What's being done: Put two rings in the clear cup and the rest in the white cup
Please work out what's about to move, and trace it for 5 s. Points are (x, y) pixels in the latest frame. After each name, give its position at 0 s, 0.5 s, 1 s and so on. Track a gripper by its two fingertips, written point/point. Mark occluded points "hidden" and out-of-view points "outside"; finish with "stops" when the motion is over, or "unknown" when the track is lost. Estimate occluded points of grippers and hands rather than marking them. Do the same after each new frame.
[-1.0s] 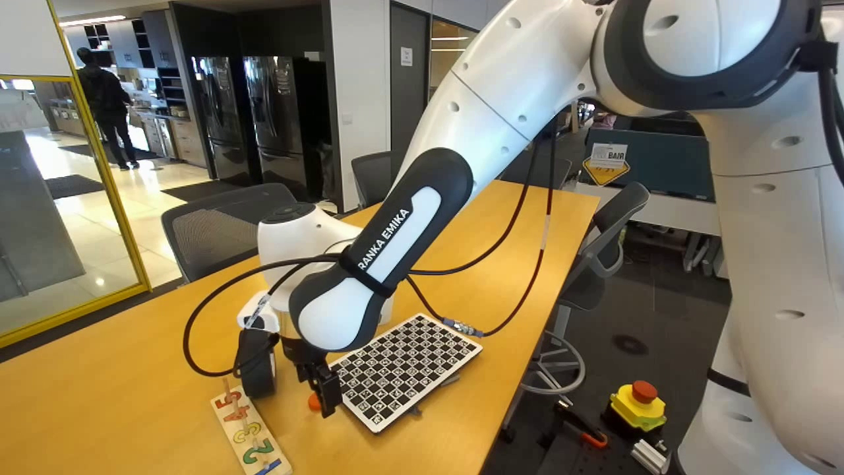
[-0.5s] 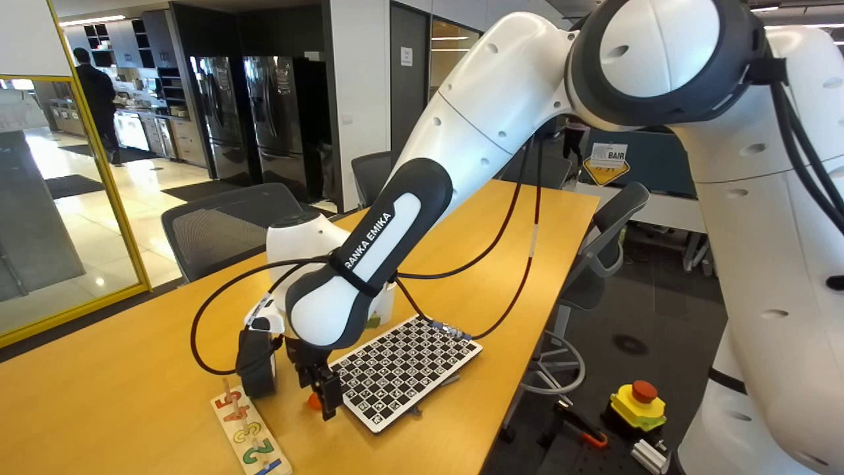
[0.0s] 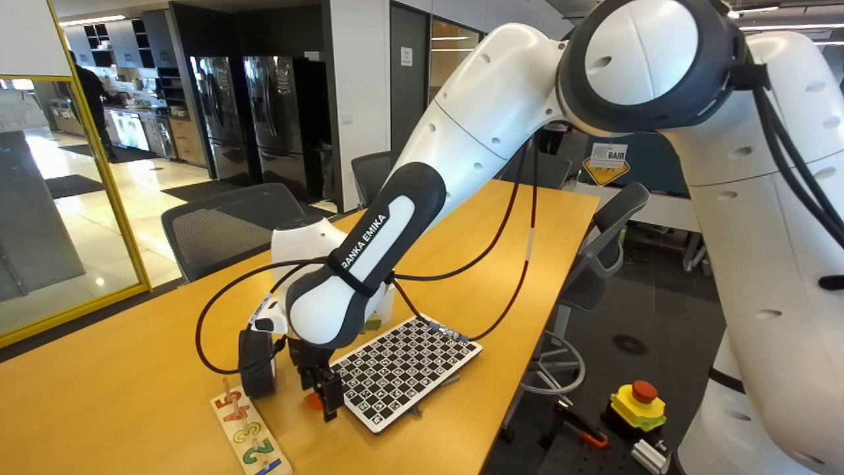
orange ring: (316, 402) (316, 402) (316, 402) (314, 398) (313, 389) (324, 345) (357, 292) (366, 279) (363, 281) (367, 281) (373, 281)
gripper: (308, 389)/(330, 417) (310, 387)/(331, 415) (310, 389)/(328, 413) (311, 391)/(320, 403) (309, 385)/(317, 398) (324, 337)/(330, 350) (358, 288)/(361, 299) (368, 274)/(370, 284) (364, 278)/(366, 287) (369, 273)/(370, 281) (375, 272)/(376, 281)

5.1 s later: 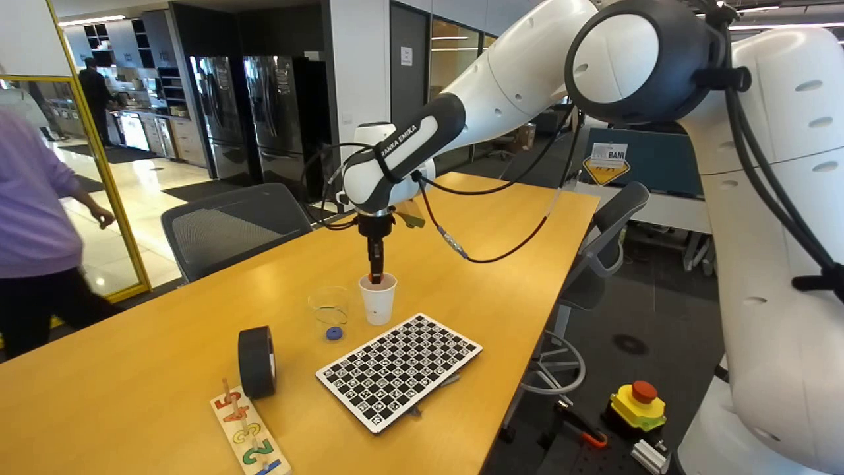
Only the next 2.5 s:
gripper: (376, 274)/(377, 282) (374, 267)/(374, 284) (401, 257)/(388, 272) (452, 277)/(426, 290) (514, 283)/(483, 300) (578, 263)/(551, 286)

